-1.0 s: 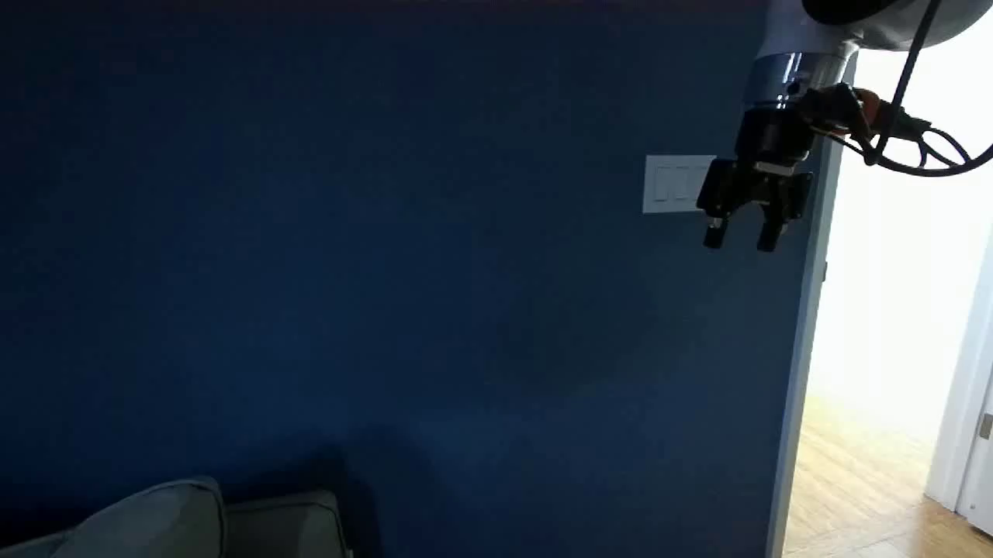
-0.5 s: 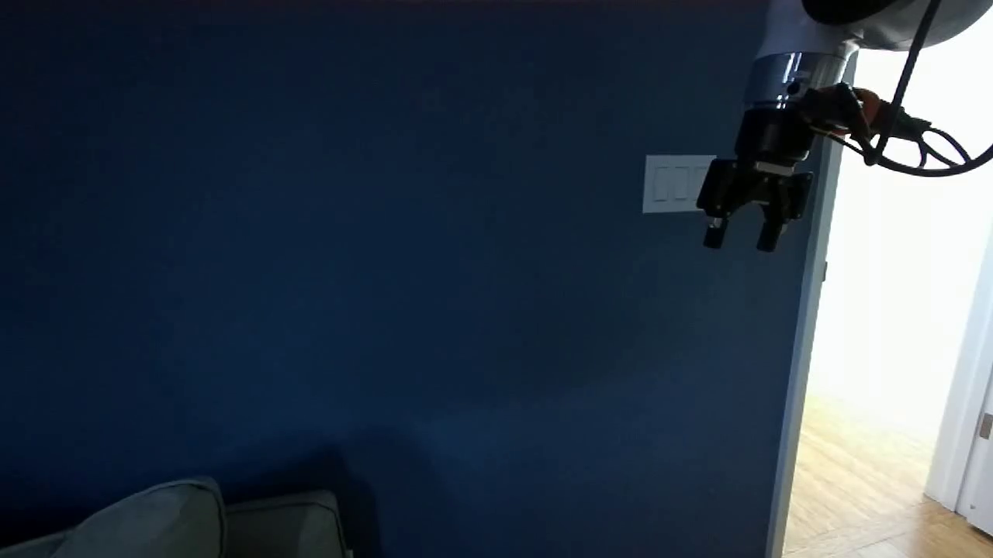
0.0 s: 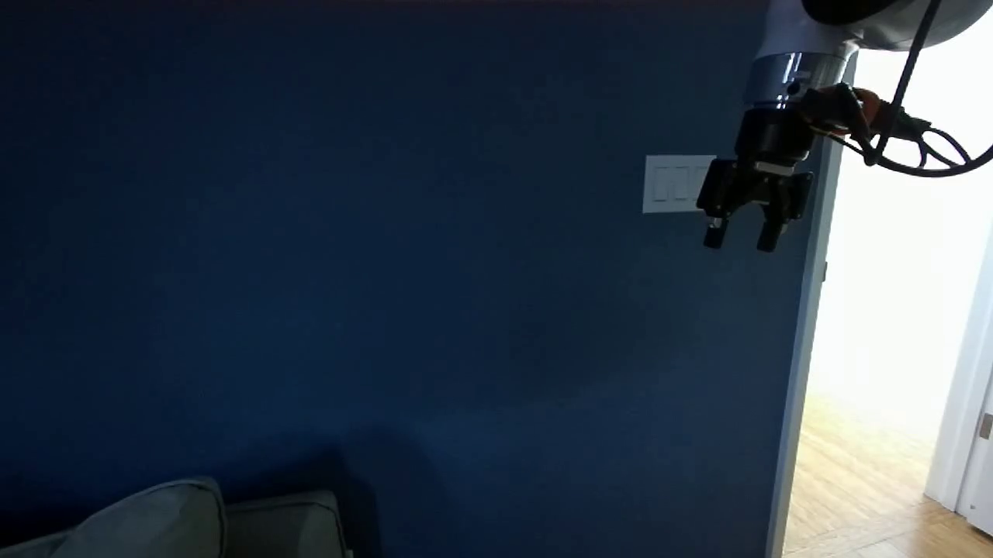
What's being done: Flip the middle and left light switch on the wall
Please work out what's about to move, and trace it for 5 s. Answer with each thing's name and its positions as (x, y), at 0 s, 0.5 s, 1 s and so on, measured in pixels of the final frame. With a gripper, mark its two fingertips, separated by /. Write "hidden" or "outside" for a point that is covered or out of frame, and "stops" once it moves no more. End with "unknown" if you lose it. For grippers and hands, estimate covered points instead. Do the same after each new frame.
gripper: (762, 252)/(712, 249) (762, 251)/(712, 248) (771, 213)/(727, 209) (769, 195)/(736, 194) (730, 192)/(720, 192) (695, 194)/(695, 194) (691, 201)/(691, 201) (683, 200)/(683, 200) (686, 211)/(686, 211) (692, 203)/(691, 203) (674, 199)/(674, 199)

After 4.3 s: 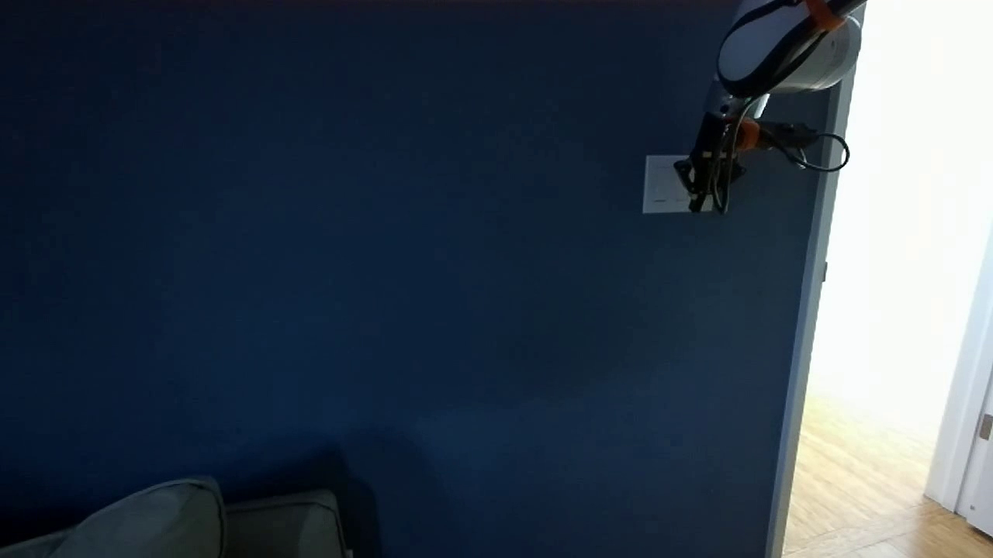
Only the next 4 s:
gripper: (693, 212)/(692, 212) (682, 200)/(682, 200) (669, 199)/(668, 198) (663, 202)/(662, 202) (666, 210)/(665, 210) (696, 195)/(688, 194) (733, 139)/(697, 134) (761, 115)/(710, 107) (760, 118)/(709, 110)

